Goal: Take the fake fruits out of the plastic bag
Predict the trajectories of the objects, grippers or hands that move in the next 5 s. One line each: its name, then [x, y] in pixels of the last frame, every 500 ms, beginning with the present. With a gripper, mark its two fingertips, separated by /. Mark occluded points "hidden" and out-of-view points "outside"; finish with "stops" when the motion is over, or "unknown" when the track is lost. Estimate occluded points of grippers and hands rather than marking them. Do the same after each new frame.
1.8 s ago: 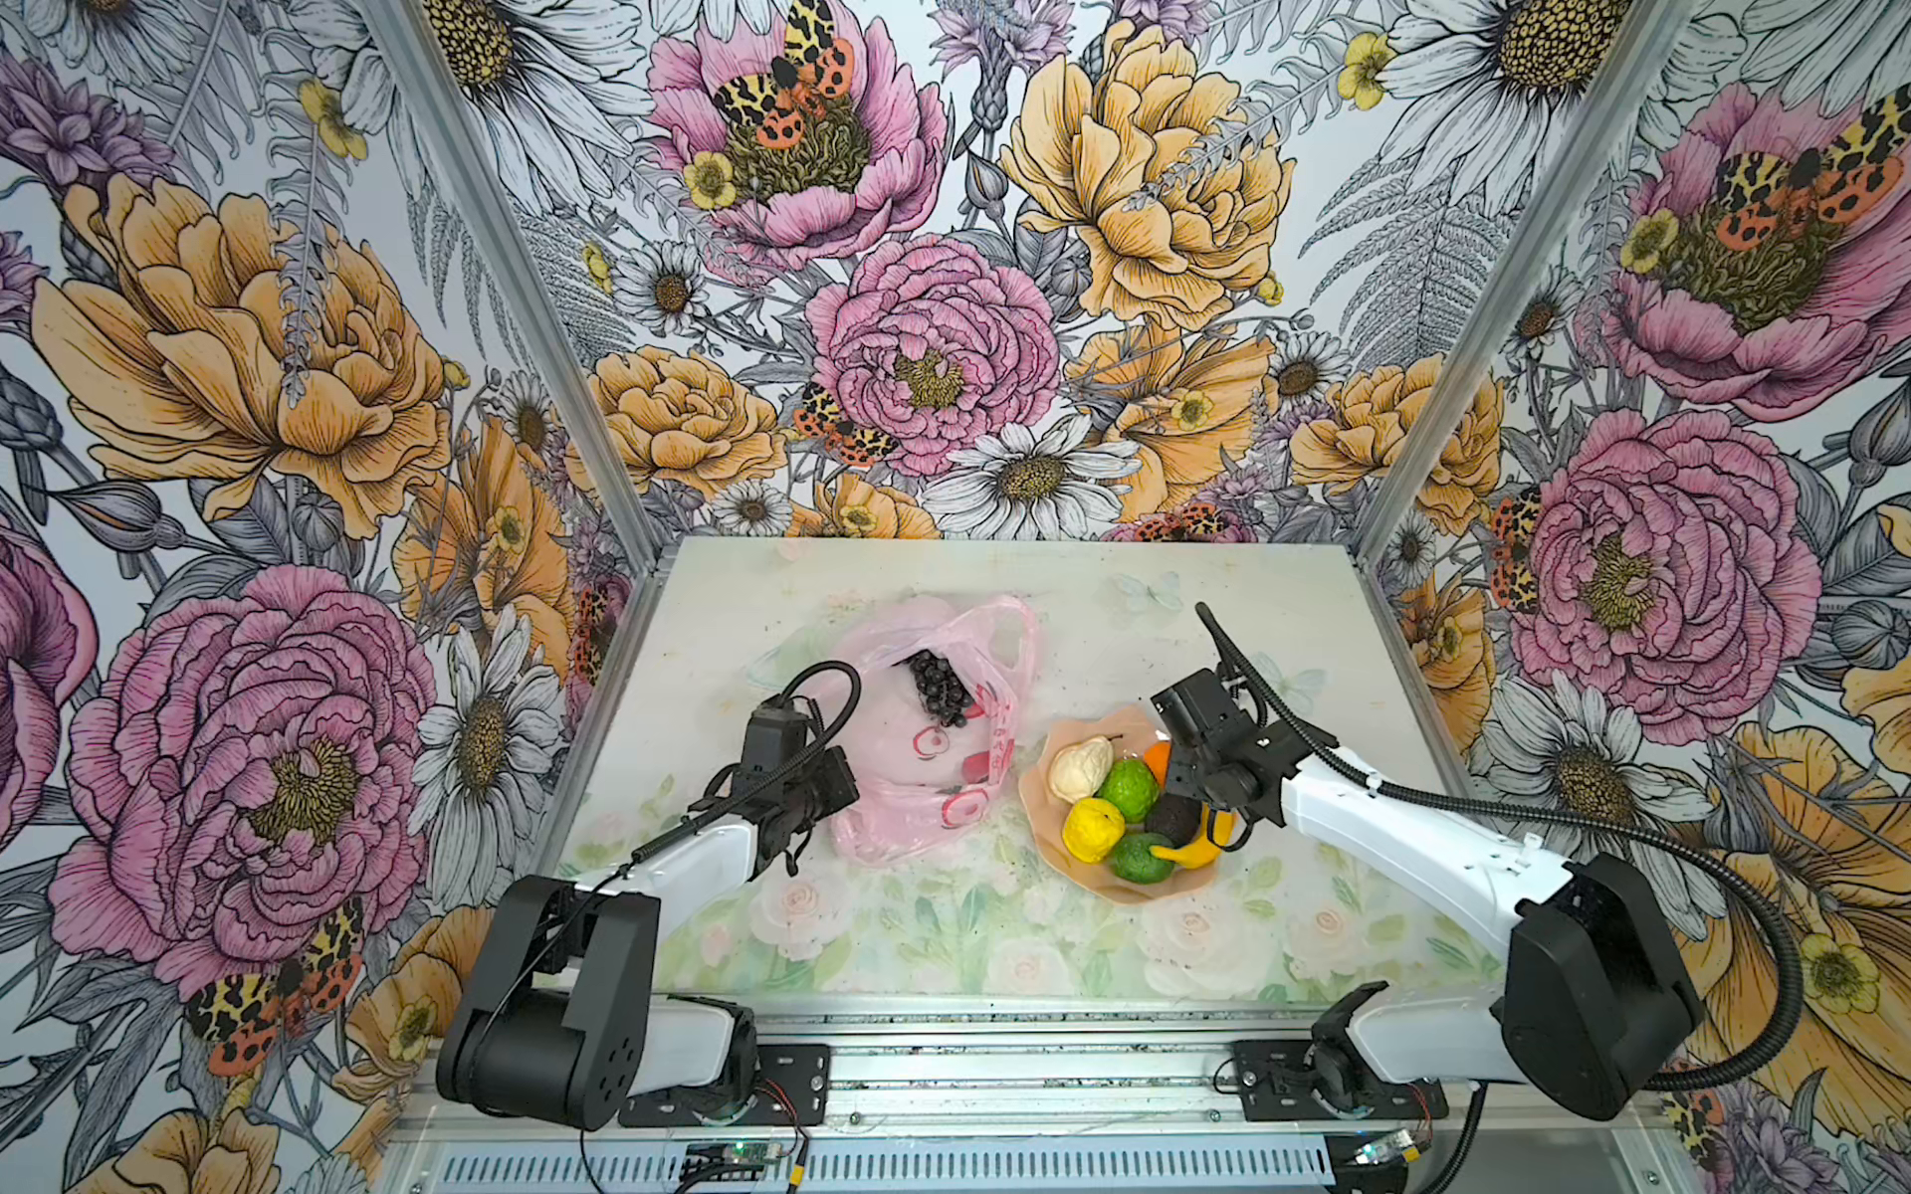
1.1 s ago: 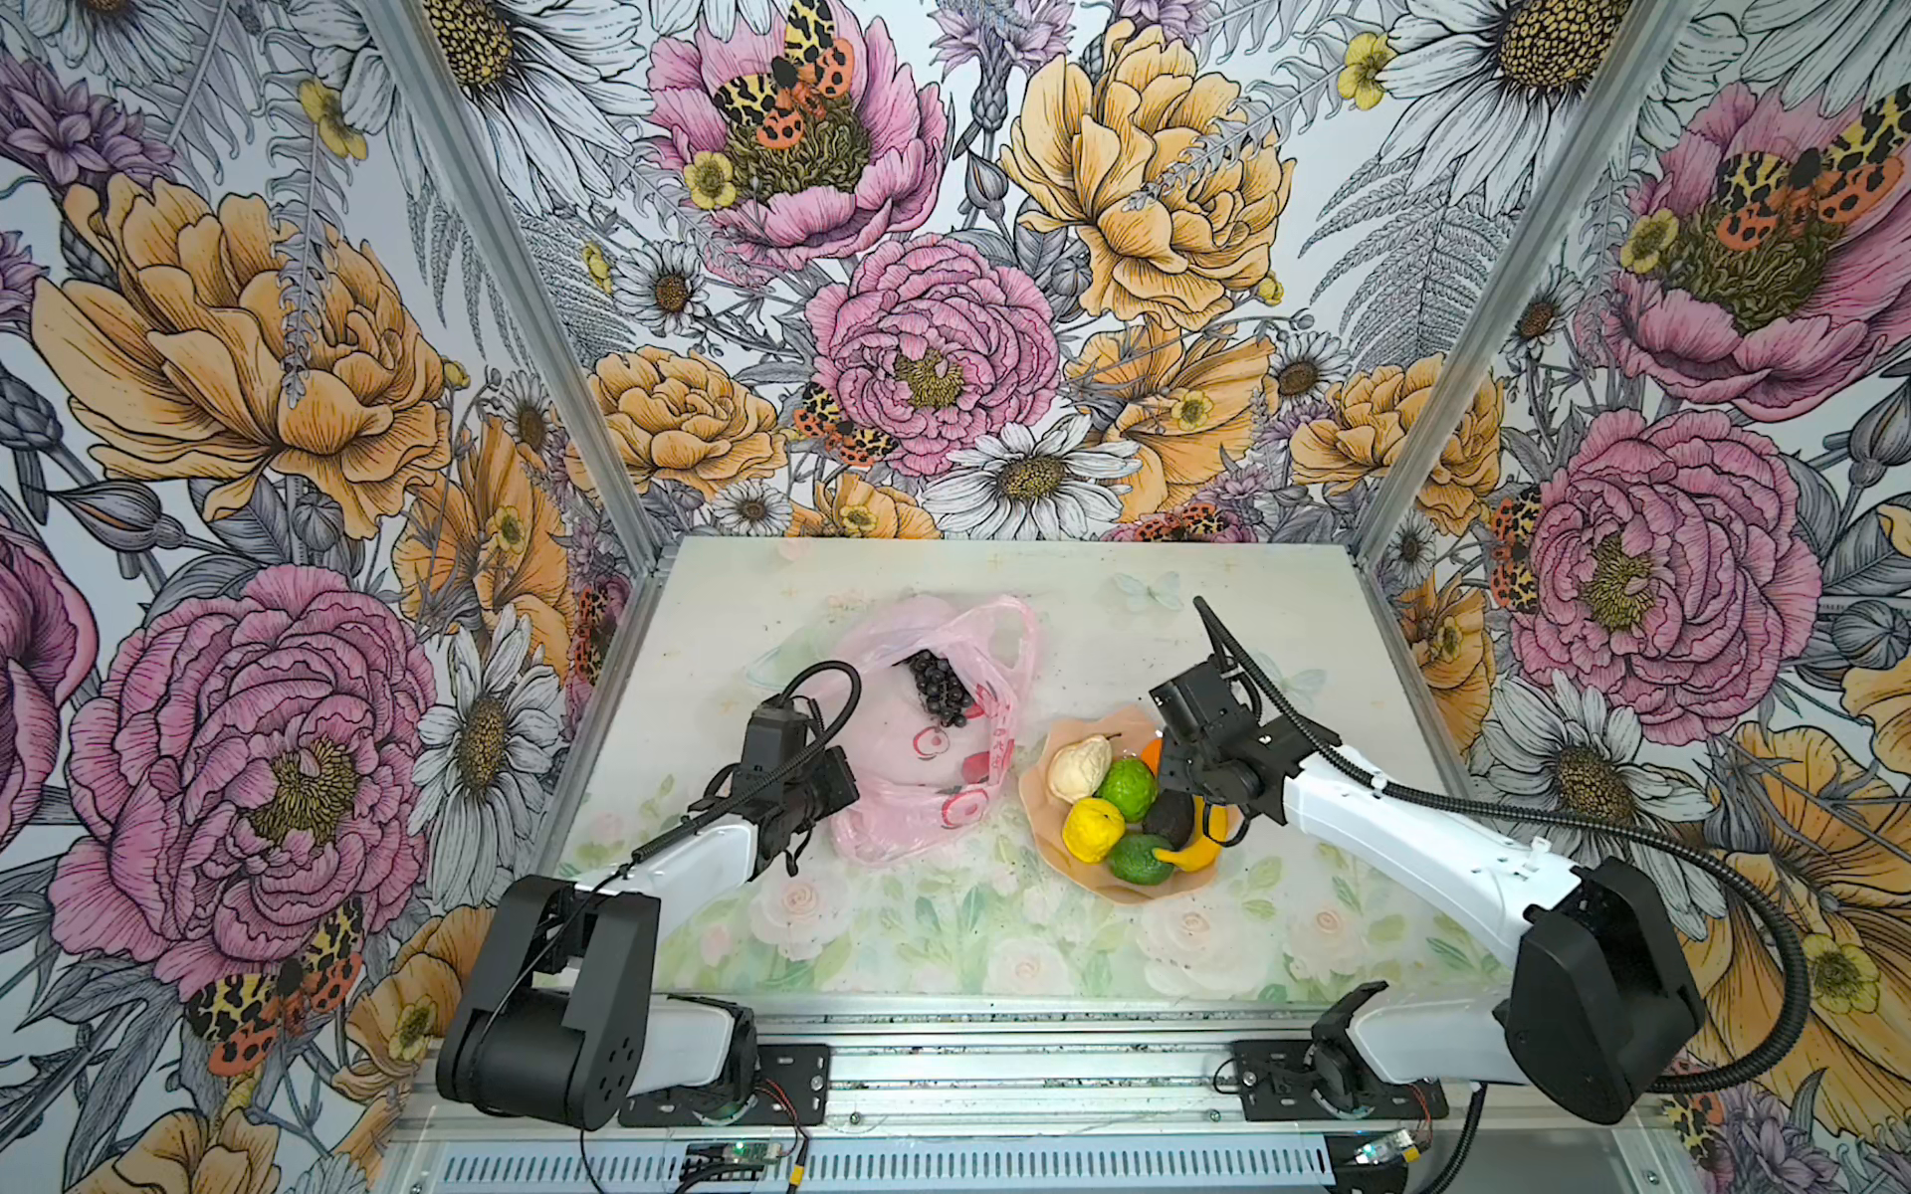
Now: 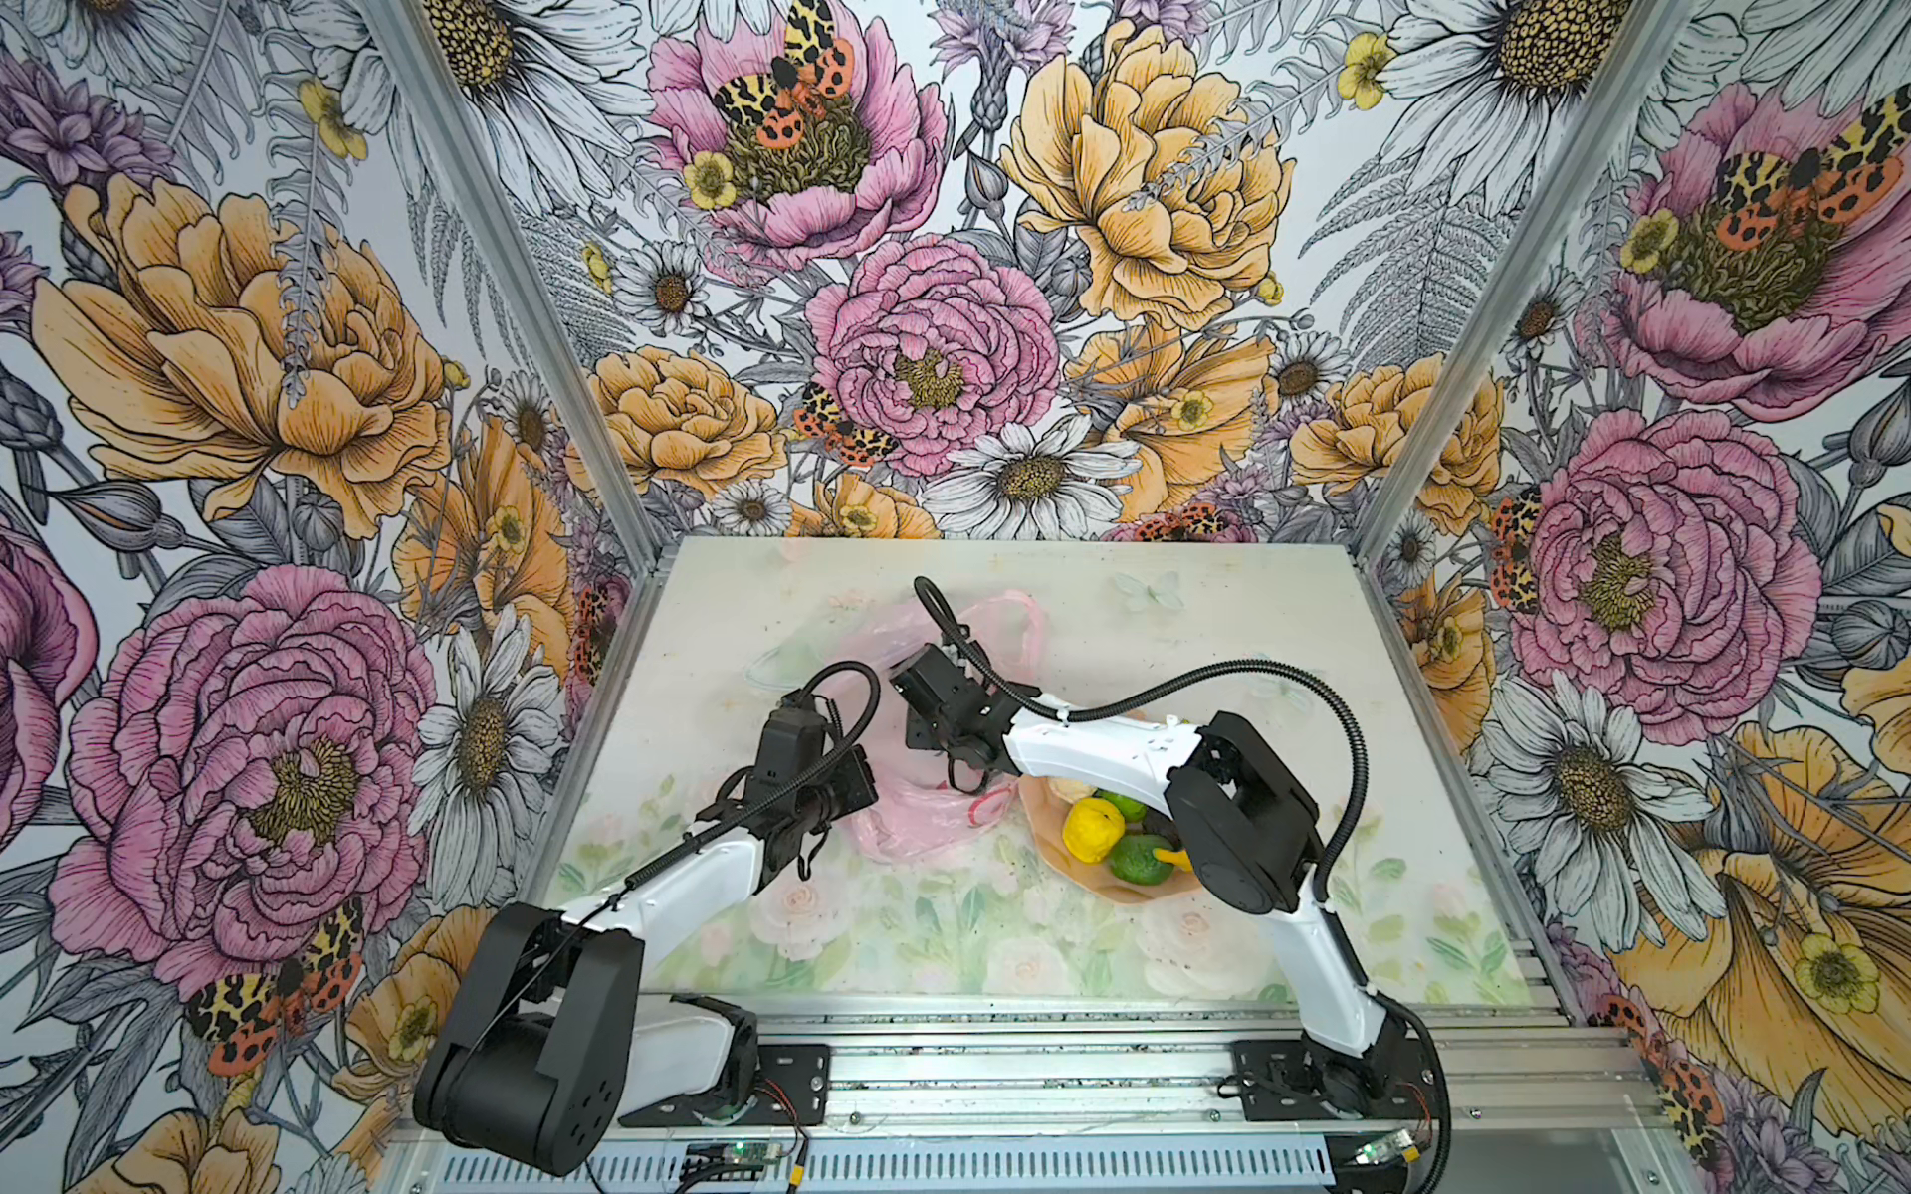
bunch of dark grapes: hidden hidden hidden hidden hidden hidden [923, 698] [955, 687] [1032, 741] [1085, 787] [1101, 823]
robot's right gripper: [924, 712]/[947, 713] [930, 712]/[950, 715] [939, 719]/[958, 722] [945, 696]/[953, 698] [945, 688]/[946, 688] [941, 668]/[942, 668] [926, 668]/[927, 668] [962, 661]/[963, 661] [1051, 699]/[1052, 698] [1101, 778]/[1102, 777] [1117, 815]/[1118, 814]

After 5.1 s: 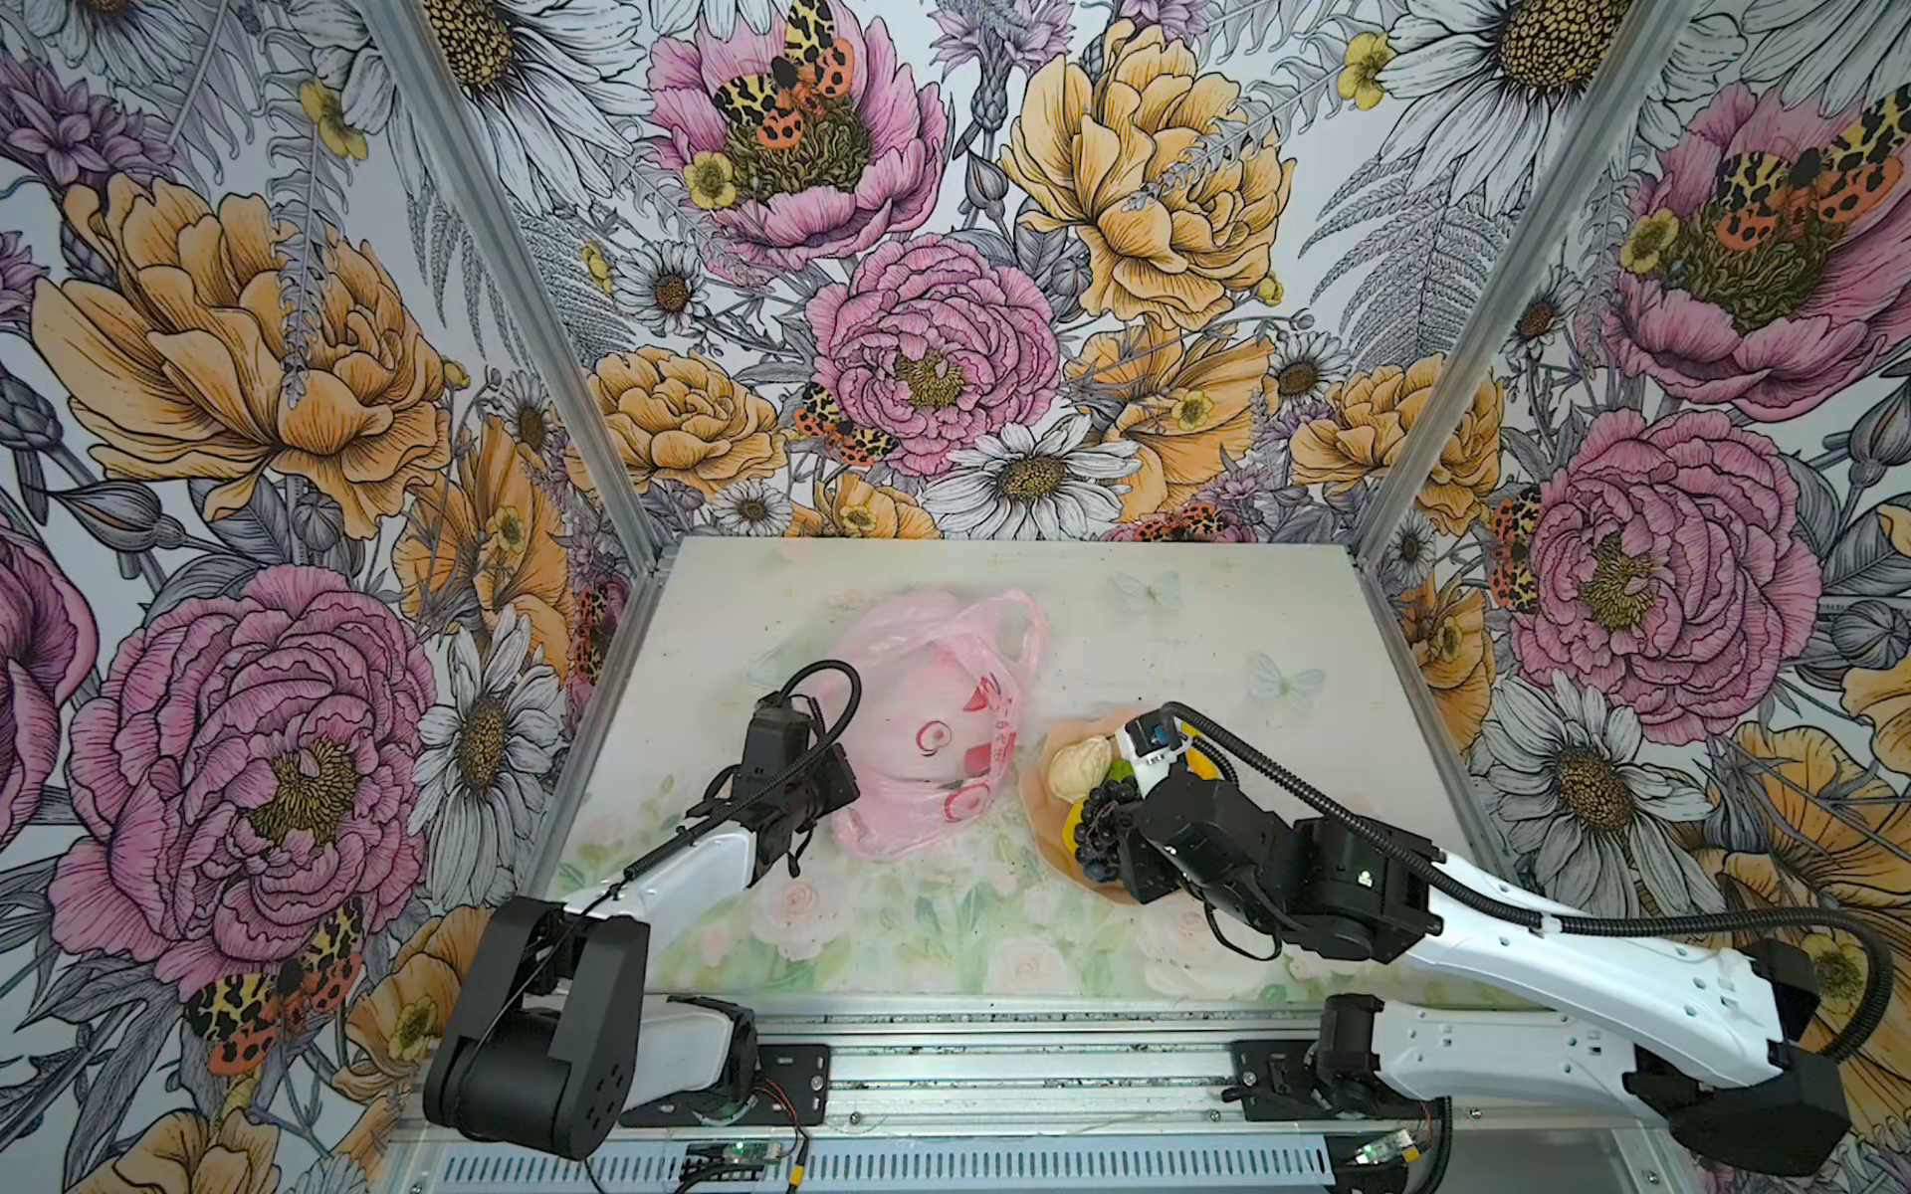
bunch of dark grapes: [1105, 830] [1075, 832] [1065, 829] [1066, 825] [1068, 818] stops
pink plastic bag: [929, 722] [929, 722] [929, 722] [929, 722] [929, 722] [929, 722] [941, 704] [982, 642] [1025, 599] [1060, 582] [1048, 588]
robot's left gripper: [844, 771]/[844, 771] [844, 771]/[844, 771] [843, 769]/[844, 769] [843, 769]/[844, 769] [844, 769]/[844, 769] [844, 769]/[844, 769] [848, 760]/[849, 760] [902, 646]/[902, 646] [955, 590]/[955, 590] [961, 573]/[993, 579] [932, 529]/[994, 524]
robot's right gripper: [1116, 816]/[1117, 815] [1077, 815]/[1078, 815] [1068, 779]/[1069, 779] [1062, 764]/[1063, 764] [1051, 764]/[1052, 764] [1043, 762]/[1065, 757] [1108, 745]/[1149, 741] [1159, 745]/[1216, 748] [1184, 757]/[1252, 767] [1187, 757]/[1263, 778] [1224, 755]/[1295, 794]

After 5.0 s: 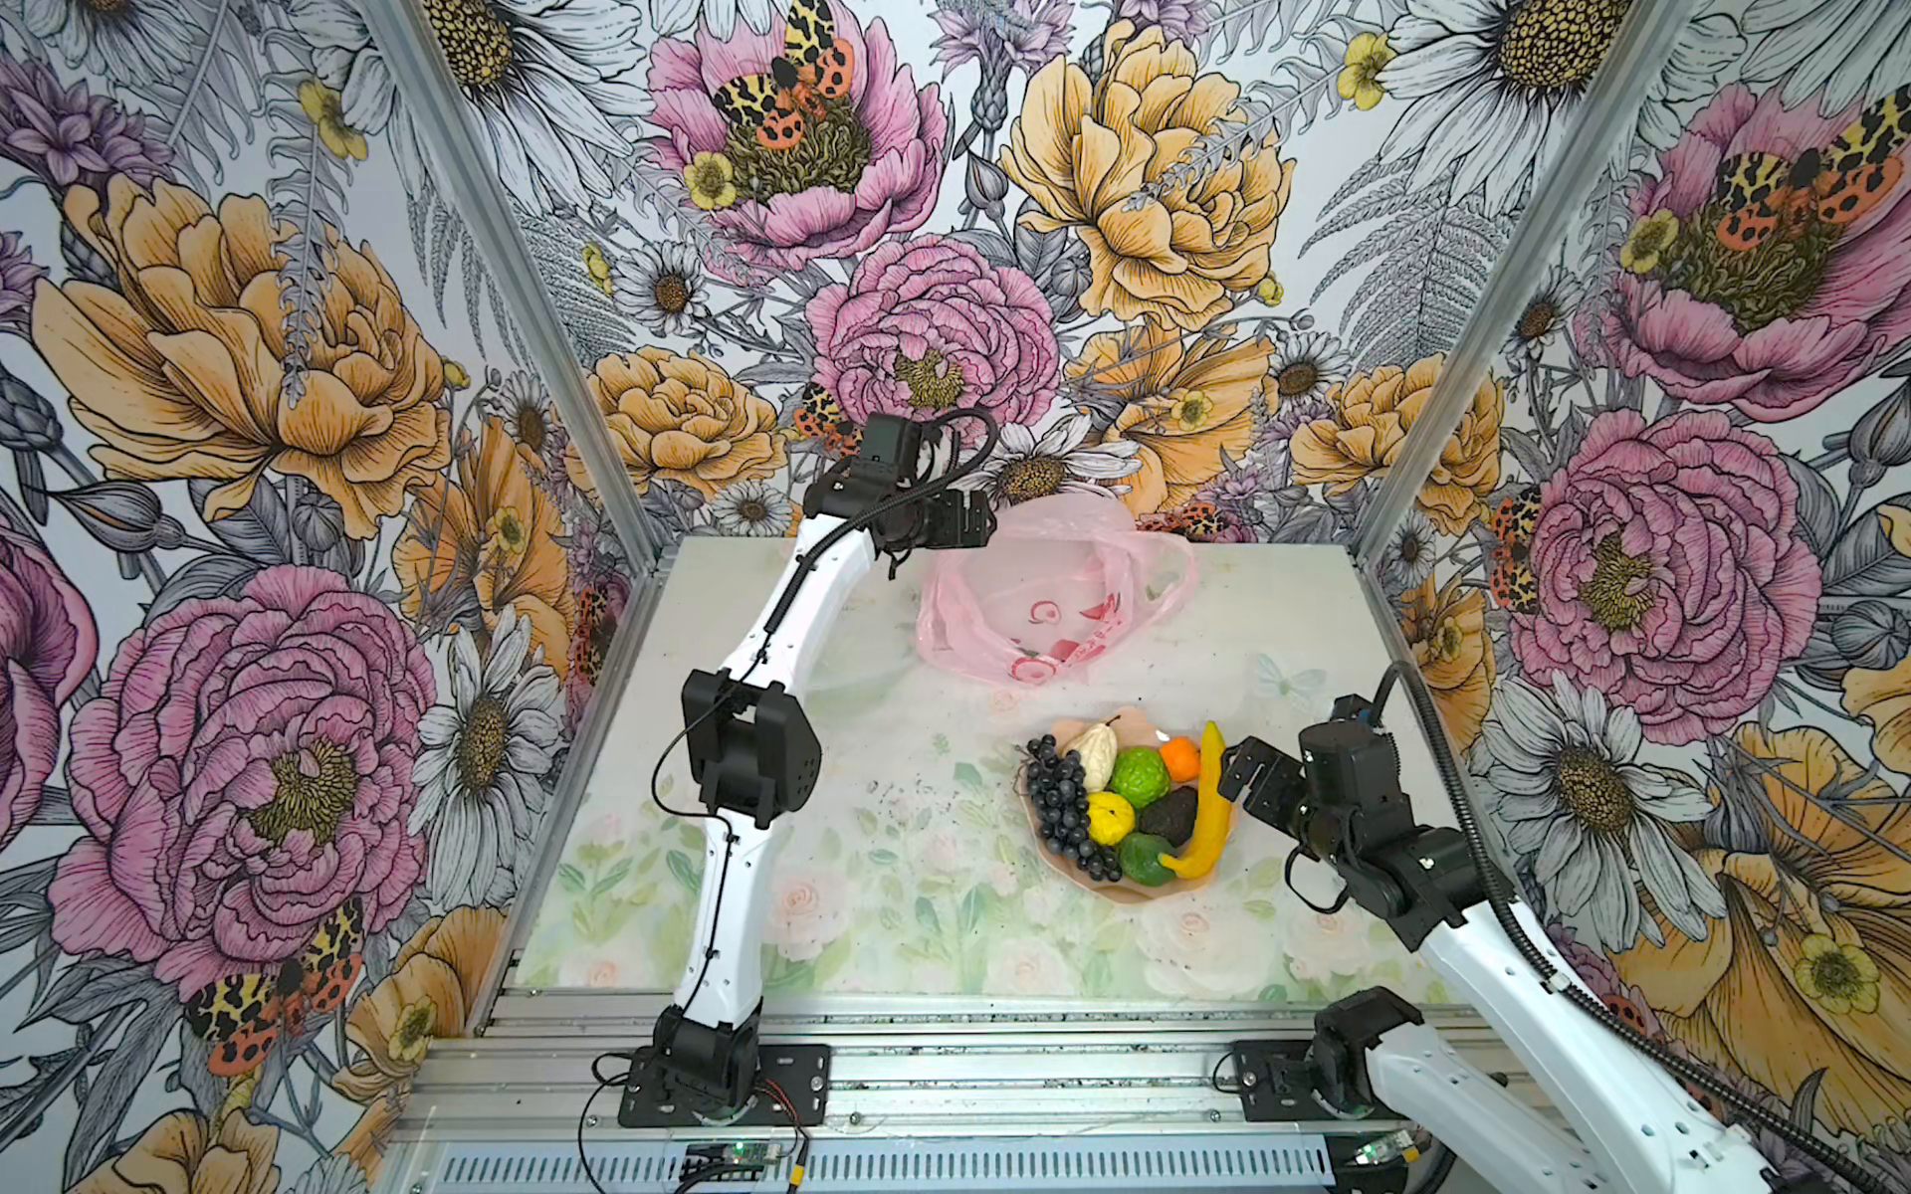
bunch of dark grapes: [1063, 809] [1063, 809] [1063, 809] [1048, 803] [1000, 806] stops
peach-colored bowl of fake fruit: [1126, 806] [1126, 806] [1126, 806] [1108, 800] [1057, 791] [1039, 788] stops
robot's left gripper: [932, 529]/[994, 524] [883, 616]/[953, 604] [862, 681]/[928, 661] [846, 707]/[913, 687] [827, 739]/[893, 717] [808, 748]/[875, 723] [807, 746]/[874, 722] [765, 674]/[846, 656] [707, 694]/[787, 681] stops
robot's right gripper: [1224, 755]/[1295, 794] [1216, 780]/[1282, 821] [1175, 783]/[1230, 824] [1137, 777]/[1182, 812] [1082, 758]/[1128, 789] [1062, 744]/[1112, 776] [1104, 731]/[1159, 760] [1199, 688]/[1272, 707] [1274, 698]/[1362, 714] [1248, 709]/[1327, 718] [1255, 696]/[1331, 708]

